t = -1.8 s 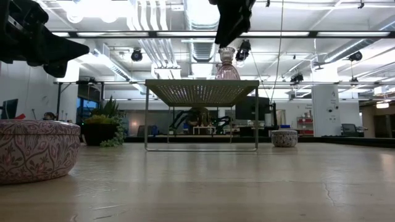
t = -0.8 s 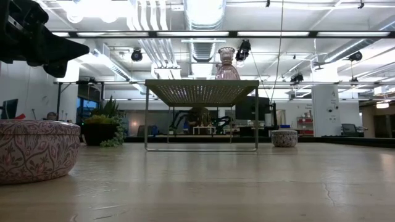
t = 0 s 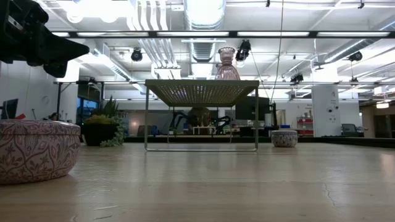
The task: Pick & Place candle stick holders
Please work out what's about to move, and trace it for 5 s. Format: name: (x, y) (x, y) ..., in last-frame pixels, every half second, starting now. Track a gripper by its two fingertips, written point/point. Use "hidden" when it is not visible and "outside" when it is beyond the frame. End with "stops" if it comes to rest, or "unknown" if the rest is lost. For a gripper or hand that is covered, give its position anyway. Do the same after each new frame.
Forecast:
black candlestick holder: hidden hidden hidden hidden hidden hidden hidden hidden hidden (309, 54) (263, 50)
robot's left gripper: (87, 54)/(87, 53) (87, 54)/(87, 53) (87, 54)/(87, 53) (87, 54)/(87, 54) (87, 54)/(87, 53) (87, 54)/(87, 53) (87, 54)/(87, 53) (87, 54)/(87, 53) (87, 54)/(87, 53) (88, 51)/(88, 51) (79, 9)/(79, 9)

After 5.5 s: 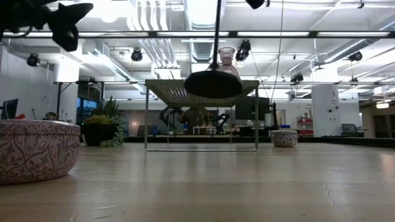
black candlestick holder: (216, 46) (195, 35) (196, 33) (198, 38) (195, 42) (190, 40) (189, 41) (187, 37) (184, 27) (180, 30) (186, 41)
robot's left gripper: (97, 11)/outside outside (189, 7)/outside outside outside outside outside outside outside (184, 8)/(185, 7) (183, 34)/(184, 33)
robot's right gripper: outside outside outside outside outside outside outside outside outside (289, 4)/(275, 21) (301, 2)/(301, 2)

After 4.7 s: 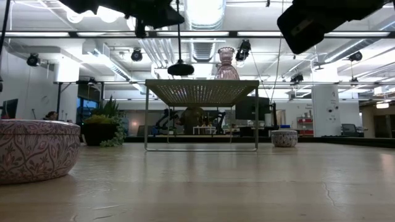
black candlestick holder: (179, 34) (190, 46) (194, 59) (196, 65) (197, 66) (199, 67) stops
robot's left gripper: (181, 20)/(182, 19) (192, 37)/(193, 37) (196, 52)/(197, 52) (197, 57)/(198, 57) (198, 57)/(199, 57) (201, 59)/(202, 58) (202, 59)/(203, 58) (203, 60)/(204, 59) (200, 58)/(205, 56) (196, 50)/(201, 48) (188, 33)/(192, 29)
robot's right gripper: (295, 5)/(294, 6) (304, 3)/(304, 3) (317, 3)/(317, 3) (320, 11)/(320, 11) (319, 10)/(319, 10) (319, 9)/(319, 9) (319, 9)/(319, 9) (319, 9)/(319, 9) (319, 9)/(319, 9) (319, 9)/(319, 9) (315, 11)/(315, 11)

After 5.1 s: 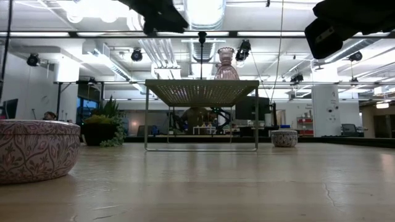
robot's left gripper: (181, 29)/(184, 24) (145, 8)/(144, 1) (120, 11)/(116, 1) (83, 15)/(76, 3) outside (111, 0)/outside outside outside outside outside outside
robot's right gripper: (316, 11)/(316, 11) (314, 11)/(314, 11) (311, 8)/(311, 8) (311, 8)/(311, 8) (311, 10)/(311, 10) (296, 44)/(296, 44) (299, 32)/(299, 33) (305, 54)/(305, 54) (305, 61)/(305, 61) (302, 54)/(302, 54) (301, 54)/(301, 54)

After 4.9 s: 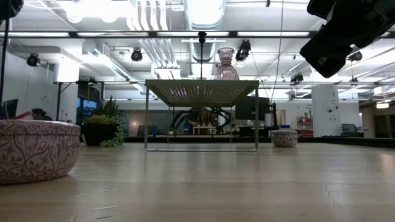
black candlestick holder: hidden hidden hidden hidden hidden hidden (6, 77) (36, 47) (78, 23) (117, 20) (152, 22)
robot's right gripper: (301, 54)/(301, 54) (301, 53)/(301, 53) (301, 54)/(301, 54) (299, 55)/(299, 55) (296, 52)/(296, 52) (290, 65)/(290, 65) (290, 64)/(290, 64) (290, 64)/(290, 64) (288, 61)/(288, 61) stops

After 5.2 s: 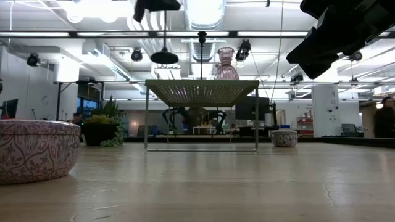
black candlestick holder: (165, 25) (188, 38) (193, 45) (198, 53) (202, 59) stops
robot's left gripper: (178, 6)/(179, 6) (200, 25)/(200, 24) (206, 39)/(207, 39) (209, 47)/(210, 46) (214, 50)/(214, 49) (211, 56)/(212, 55) (206, 56)/(211, 53) (204, 54)/(209, 51) (197, 44)/(202, 41) (176, 42)/(179, 36) (124, 5)/outside

